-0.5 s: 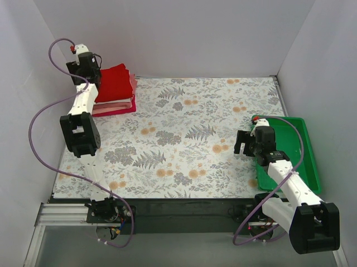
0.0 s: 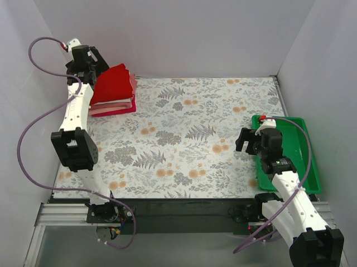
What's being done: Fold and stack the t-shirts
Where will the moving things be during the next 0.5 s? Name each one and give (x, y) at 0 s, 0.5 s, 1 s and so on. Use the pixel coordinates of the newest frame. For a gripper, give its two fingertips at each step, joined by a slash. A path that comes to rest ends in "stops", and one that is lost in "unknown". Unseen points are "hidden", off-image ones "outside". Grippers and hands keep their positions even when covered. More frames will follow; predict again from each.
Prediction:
robot's left gripper: (89, 75)/(104, 65) (140, 122)/(157, 113)

